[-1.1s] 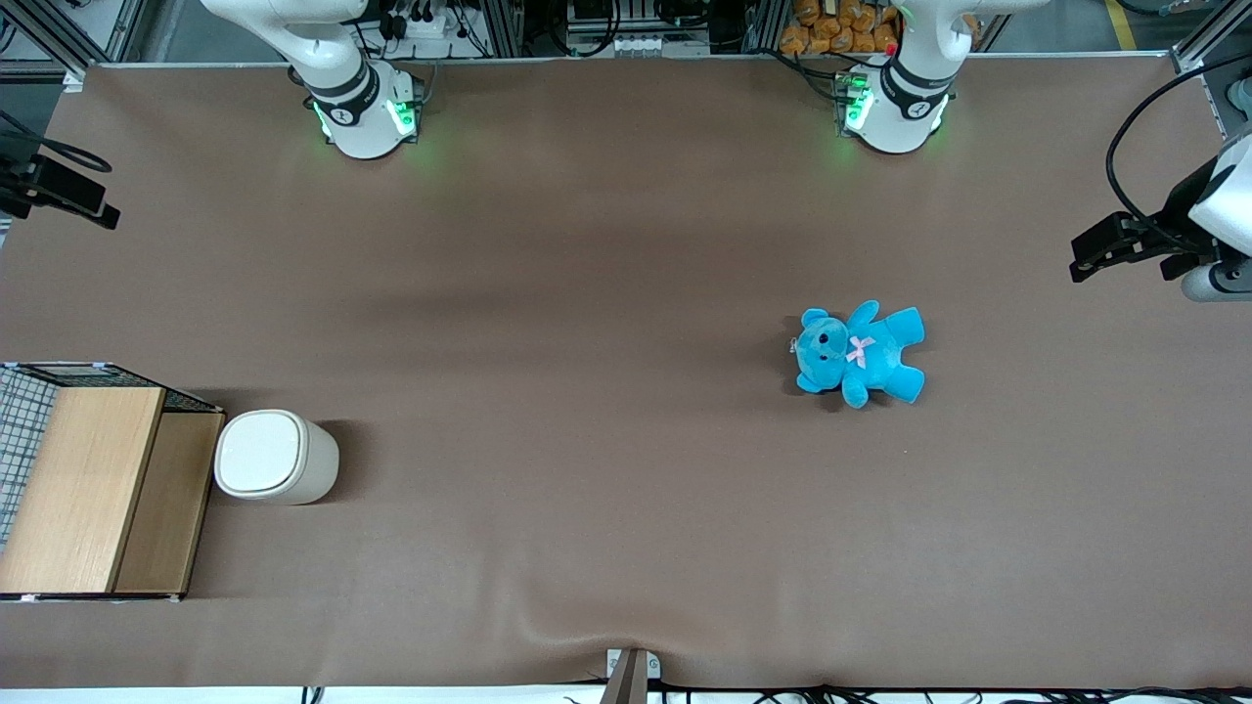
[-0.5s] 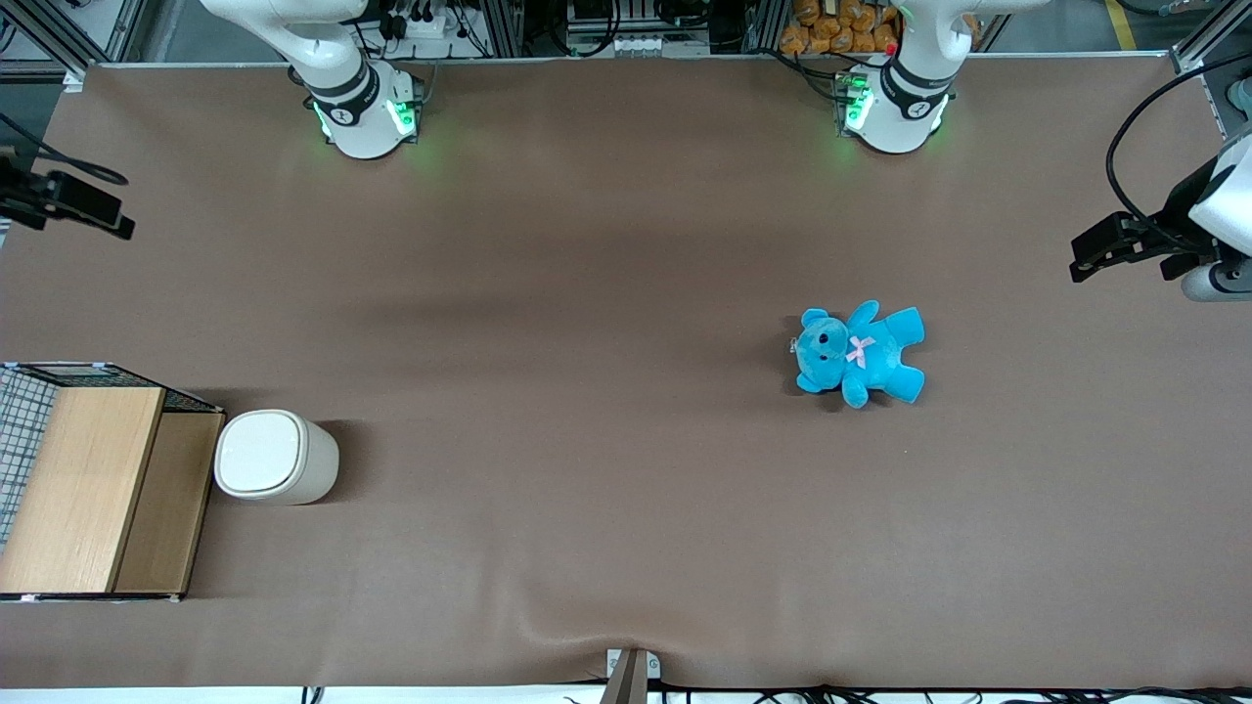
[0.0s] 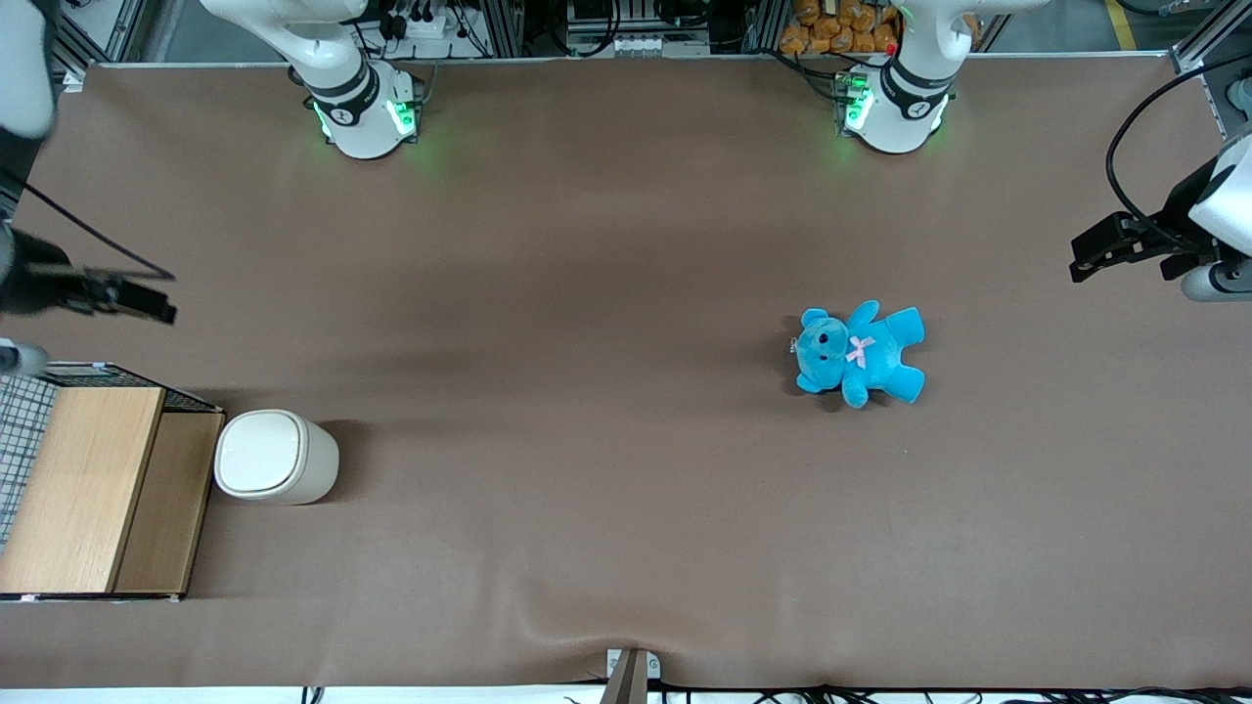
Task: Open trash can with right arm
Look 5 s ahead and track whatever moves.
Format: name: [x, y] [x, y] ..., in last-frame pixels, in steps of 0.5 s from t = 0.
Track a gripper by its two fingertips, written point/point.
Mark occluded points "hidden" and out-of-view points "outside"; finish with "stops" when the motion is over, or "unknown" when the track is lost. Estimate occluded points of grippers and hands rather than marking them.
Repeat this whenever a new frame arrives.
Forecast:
gripper: [100, 308]/[172, 316] [153, 386]/[212, 395] [197, 419]/[208, 421] [221, 438]/[221, 438] [230, 443]/[230, 443] [236, 443]/[236, 443] [236, 444]/[236, 444] [225, 436]/[226, 436] [158, 403]/[193, 407] [86, 330]/[157, 337] [53, 246]/[129, 253]

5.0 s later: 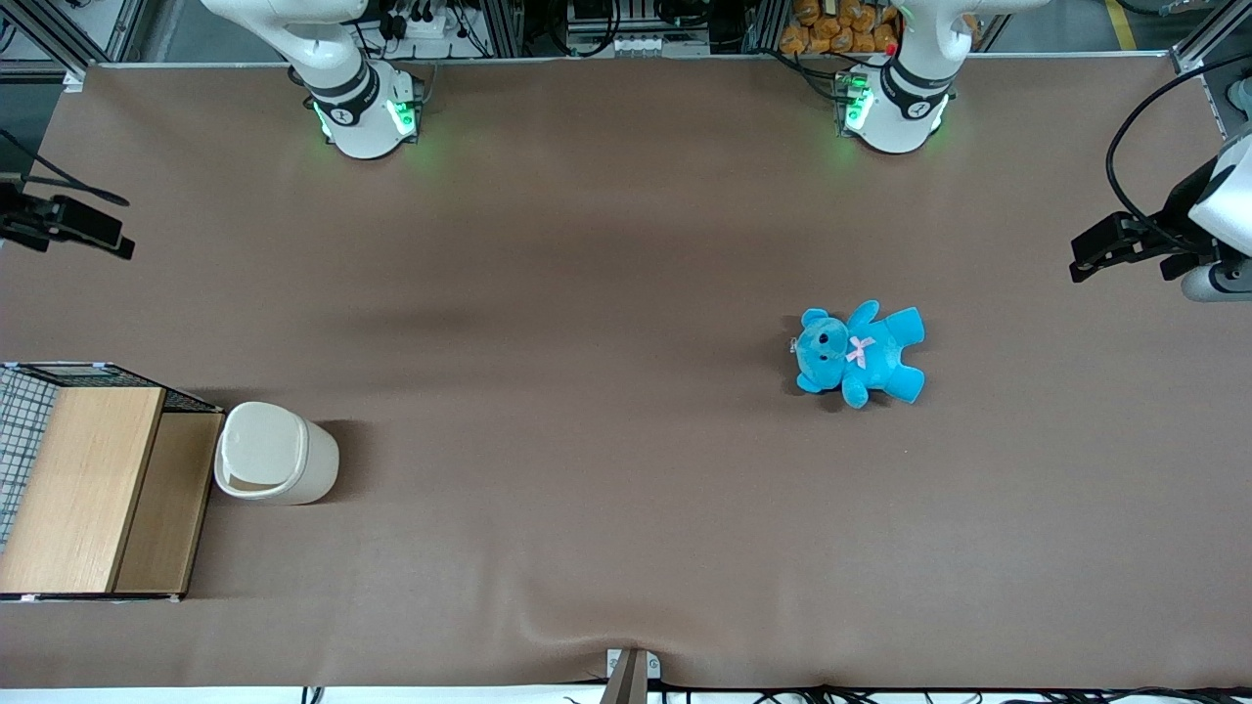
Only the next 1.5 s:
gripper: [53, 245]/[129, 252] [26, 208]/[105, 219] [19, 216]/[99, 227] [19, 216]/[99, 227]

